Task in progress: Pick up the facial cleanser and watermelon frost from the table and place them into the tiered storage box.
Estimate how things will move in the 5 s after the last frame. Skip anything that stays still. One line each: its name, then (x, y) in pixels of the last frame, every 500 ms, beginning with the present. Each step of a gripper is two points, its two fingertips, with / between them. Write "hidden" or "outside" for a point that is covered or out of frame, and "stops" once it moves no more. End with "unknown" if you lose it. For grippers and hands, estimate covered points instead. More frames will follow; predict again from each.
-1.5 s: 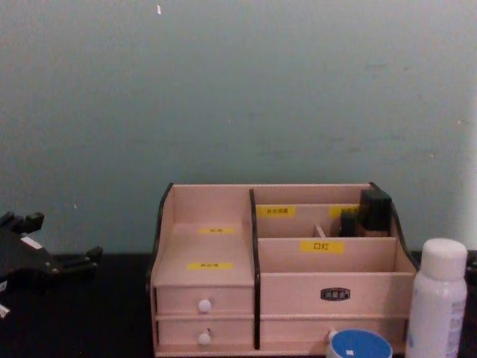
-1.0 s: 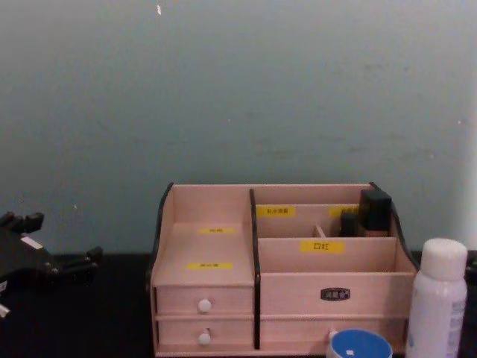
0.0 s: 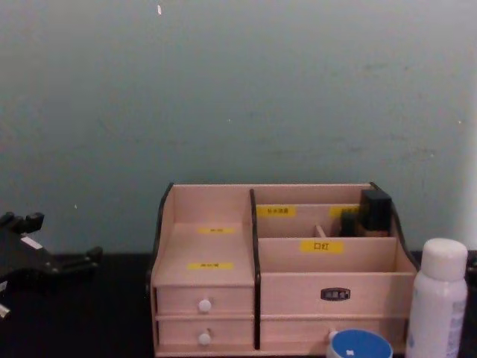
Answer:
white spray bottle: (437, 312) (437, 312) (437, 312) (437, 312) (437, 312) (437, 312) (438, 311) (439, 311) (411, 260) (383, 210) (355, 159)
robot's right gripper: (467, 259)/outside outside outside (434, 328)/outside (417, 310)/(473, 287) (408, 314)/(463, 289) (412, 311)/(459, 290) (419, 307)/(452, 292) (430, 260)/(461, 246) (393, 174)/(422, 163) (336, 148)/(363, 139)

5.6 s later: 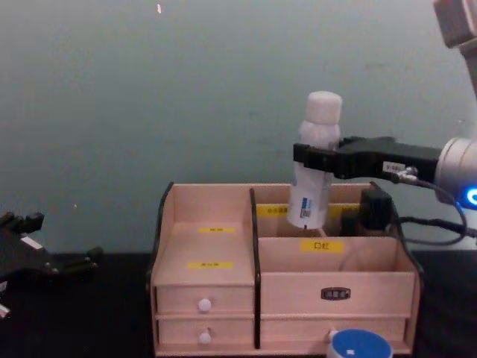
white spray bottle: (315, 160) (309, 178) (304, 196) (299, 210) (294, 211) (290, 212) stops
robot's right gripper: (299, 152)/(325, 144) (289, 160)/(315, 152) (285, 188)/(311, 180) (286, 207)/(311, 198) (286, 211)/(312, 201) (279, 213)/(321, 197) (281, 204)/(324, 189) (314, 229)/(357, 209) (346, 301)/(385, 267) outside/(405, 327) outside/(399, 340)

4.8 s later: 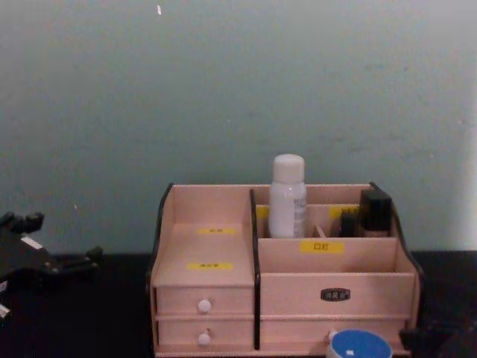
clear jar with blue lid: (359, 357) (359, 357) (359, 357) (359, 357) (358, 357) (356, 356) (341, 322) (306, 246) (270, 210) (232, 199) (222, 214)
robot's right gripper: outside/(404, 339) outside/(388, 334) outside/(377, 328) outside/(373, 332) outside/(369, 336) outside/(368, 337) (326, 319)/(352, 288) (289, 239)/(316, 215) (252, 201)/(279, 181) (216, 190)/(244, 173) (202, 206)/(230, 189)

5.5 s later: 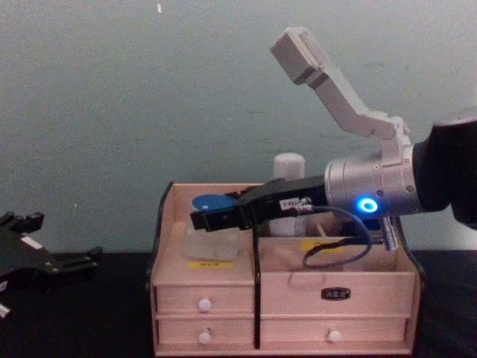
robot's right gripper: (197, 220)/(225, 202) (197, 221)/(225, 203) (192, 224)/(231, 199) (194, 201)/(234, 179) (229, 128)/(273, 113) (323, 116)/(371, 105) (408, 158)/(464, 149) (457, 234)/outside (461, 286)/outside stops

